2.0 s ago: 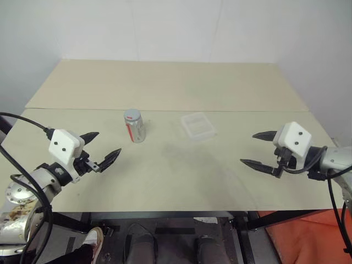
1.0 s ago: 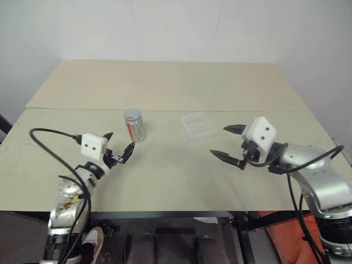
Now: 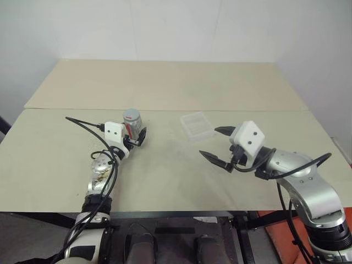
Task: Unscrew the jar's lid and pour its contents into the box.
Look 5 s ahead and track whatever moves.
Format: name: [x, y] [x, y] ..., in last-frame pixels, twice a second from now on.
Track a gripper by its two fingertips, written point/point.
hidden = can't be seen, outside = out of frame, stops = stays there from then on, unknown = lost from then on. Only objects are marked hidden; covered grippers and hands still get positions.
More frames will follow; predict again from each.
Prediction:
silver jar with red stripe: [134, 127] [134, 125] [157, 122] [166, 128] [166, 127] [166, 129] [171, 148] [173, 150] [174, 150] [163, 130] [162, 129]
gray lid with red arrow: [131, 115] [131, 113] [156, 111] [166, 116] [166, 116] [165, 118] [171, 137] [173, 140] [174, 139] [162, 120] [161, 118]
left gripper: [122, 123]/[146, 127] [124, 122]/[143, 123] [150, 119]/[166, 125] [159, 124]/[174, 134] [159, 124]/[174, 134] [158, 127]/[173, 136] [168, 141]/[181, 155] [169, 143]/[184, 157] [169, 143]/[185, 157] [156, 127]/[170, 138] [155, 125]/[169, 136]
right gripper: [214, 129]/[199, 151] [213, 128]/[197, 148] [182, 103]/[162, 120] [175, 103]/[153, 118] [169, 106]/[153, 119] [167, 109]/[152, 122] [166, 127]/[162, 147] [172, 121]/[171, 147] [179, 111]/[179, 142] [176, 104]/[156, 124] [172, 103]/[150, 122]

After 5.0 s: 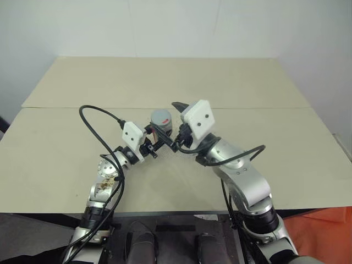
silver jar with red stripe: [162, 129] [164, 129] [166, 129] [166, 130] [170, 139] [180, 149] [179, 148] [173, 140] [168, 135] [167, 134] [162, 130]
gray lid with red arrow: [161, 118] [163, 118] [166, 118] [166, 119] [170, 129] [180, 138] [179, 137] [173, 129] [168, 124] [167, 123] [160, 119]
left gripper: [155, 125]/[169, 136] [156, 126]/[171, 136] [158, 127]/[173, 136] [158, 127]/[173, 137] [164, 135]/[179, 147] [174, 143]/[191, 156] [173, 141]/[190, 154] [166, 134]/[183, 145] [161, 131]/[175, 142] [159, 130]/[174, 141] [154, 128]/[169, 138]
right gripper: [172, 103]/[150, 122] [171, 103]/[150, 121] [171, 104]/[149, 120] [167, 106]/[150, 119] [164, 117]/[156, 137] [167, 129]/[173, 151] [172, 116]/[180, 146] [191, 90]/[180, 121] [164, 103]/[145, 127] [168, 101]/[148, 121] [172, 107]/[153, 127]

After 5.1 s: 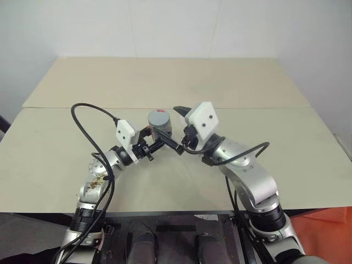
silver jar with red stripe: [161, 130] [158, 131] [158, 135] [161, 136] [161, 136] [155, 136] [151, 136] [154, 134] [157, 135] [159, 135] [161, 135]
gray lid with red arrow: [159, 118] [156, 119] [156, 123] [159, 124] [159, 124] [152, 124] [149, 124] [152, 123] [155, 123] [158, 124] [159, 124]
left gripper: [153, 127]/[168, 137] [150, 127]/[168, 134] [151, 131]/[167, 139] [154, 132]/[169, 142] [154, 132]/[169, 142] [147, 132]/[163, 141] [142, 132]/[161, 137] [146, 130]/[165, 136] [149, 131]/[166, 139] [152, 132]/[167, 143] [153, 131]/[169, 142]
right gripper: [173, 108]/[153, 128] [183, 107]/[164, 127] [175, 111]/[157, 133] [160, 104]/[141, 125] [159, 104]/[140, 124] [163, 107]/[145, 128] [174, 104]/[155, 123] [173, 102]/[154, 120] [165, 106]/[147, 126] [157, 110]/[141, 133] [157, 111]/[144, 127]

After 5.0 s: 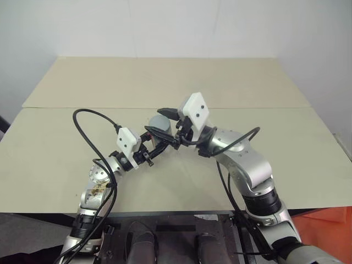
silver jar with red stripe: [161, 135] [161, 135] [160, 136] [155, 135] [160, 124] [166, 113] [174, 102] [194, 93] [196, 99] [178, 85] [152, 107]
gray lid with red arrow: [159, 124] [160, 124] [186, 111] [227, 104] [230, 125] [233, 145] [236, 162] [237, 163] [238, 163] [236, 161] [234, 161]
left gripper: [153, 131]/[169, 142] [154, 131]/[169, 141] [152, 131]/[169, 140] [147, 131]/[165, 138] [154, 119]/[169, 128] [161, 107]/[173, 117] [170, 97]/[181, 104] [189, 97]/[200, 86] [192, 98]/[203, 96] [176, 89]/[179, 79] [143, 106]/[161, 107]
right gripper: [157, 111]/[144, 127] [157, 111]/[145, 127] [186, 98]/[172, 109] [231, 96]/[215, 101] [236, 112]/[217, 118] [240, 128]/[220, 135] [244, 140]/[222, 148] [244, 135]/[222, 142] [247, 133]/[225, 139] [246, 135]/[224, 142] [239, 133]/[217, 142]

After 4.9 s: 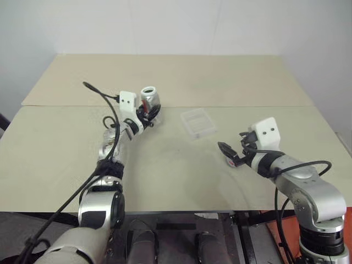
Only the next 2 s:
silver jar with red stripe: [152, 104] [153, 119] [151, 121] [151, 122] [153, 123]
left gripper: [143, 103]/[161, 104] [144, 116]/[161, 118] [140, 122]/[160, 129] [126, 132]/[144, 148] [120, 139]/[136, 159]
right gripper: [239, 134]/[218, 142] [236, 131]/[215, 141] [233, 132]/[212, 142] [234, 136]/[219, 155] [238, 140]/[227, 165]

